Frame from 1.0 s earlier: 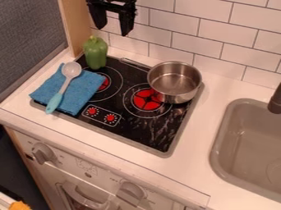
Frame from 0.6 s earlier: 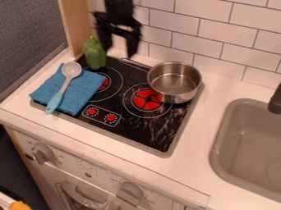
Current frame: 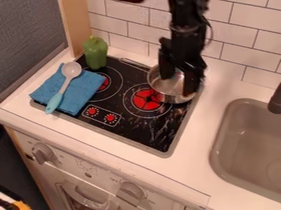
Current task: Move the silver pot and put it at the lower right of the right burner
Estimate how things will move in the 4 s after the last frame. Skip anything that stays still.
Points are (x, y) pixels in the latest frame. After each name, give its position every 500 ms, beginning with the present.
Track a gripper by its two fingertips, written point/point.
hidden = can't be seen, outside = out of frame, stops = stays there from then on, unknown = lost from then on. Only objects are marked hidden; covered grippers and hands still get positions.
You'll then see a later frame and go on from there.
silver pot: (173, 82) (173, 82) (172, 81) (170, 81) (167, 79) (142, 102) (131, 124) (136, 128) (138, 129)
black robot gripper: (166, 78)/(187, 95) (175, 86)/(197, 103) (178, 94)/(194, 108) (182, 94)/(188, 102) (180, 85)/(186, 92) (152, 112)/(158, 119) (141, 142)/(145, 149) (140, 134)/(152, 147) (128, 99)/(150, 114)

